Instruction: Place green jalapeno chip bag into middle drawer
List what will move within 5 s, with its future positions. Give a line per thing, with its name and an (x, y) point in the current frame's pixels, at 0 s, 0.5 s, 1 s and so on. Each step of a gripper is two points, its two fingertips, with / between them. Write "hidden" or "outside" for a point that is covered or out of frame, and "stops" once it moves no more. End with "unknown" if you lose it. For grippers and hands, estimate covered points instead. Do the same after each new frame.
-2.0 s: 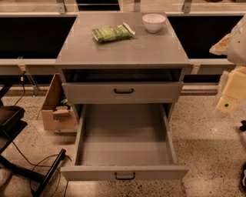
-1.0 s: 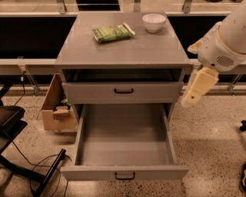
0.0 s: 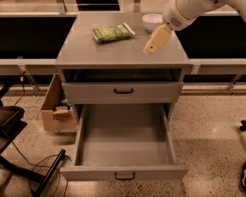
green jalapeno chip bag: (113, 33) (113, 33) (113, 33) (113, 33) (113, 33) (113, 33) (113, 33) (112, 33) (108, 33) (105, 32) (104, 32)
robot gripper with yellow fingers: (146, 52)/(163, 12) (143, 50)/(160, 13) (135, 44)/(151, 16) (123, 41)/(138, 20) (112, 39)/(125, 24) (108, 36)/(119, 23) (108, 35)/(118, 23) (105, 37)/(115, 25) (103, 37)/(113, 26) (106, 35)/(109, 30) (106, 35)/(108, 31)

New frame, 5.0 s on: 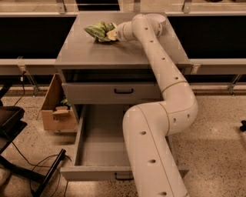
green jalapeno chip bag: (104, 32) (109, 30) (122, 35) (138, 42) (145, 52) (149, 62) (153, 73) (144, 90) (136, 108) (128, 127) (126, 132)
robot gripper with yellow fingers: (106, 35)/(108, 31) (113, 32)/(114, 28) (126, 34)/(128, 31) (143, 39)/(146, 36) (151, 47)/(154, 45) (155, 58)/(158, 55) (158, 68)/(161, 66) (149, 87)/(151, 84) (140, 105)/(143, 103) (132, 124)/(135, 122) (130, 131)/(132, 128)

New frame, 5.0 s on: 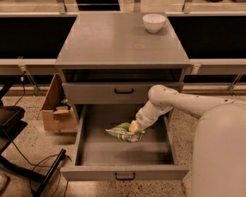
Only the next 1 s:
green jalapeno chip bag: (126, 132) (125, 138) (125, 154)
robot gripper with yellow fingers: (130, 131)/(132, 128) (127, 132)/(132, 126) (120, 134)/(132, 118)

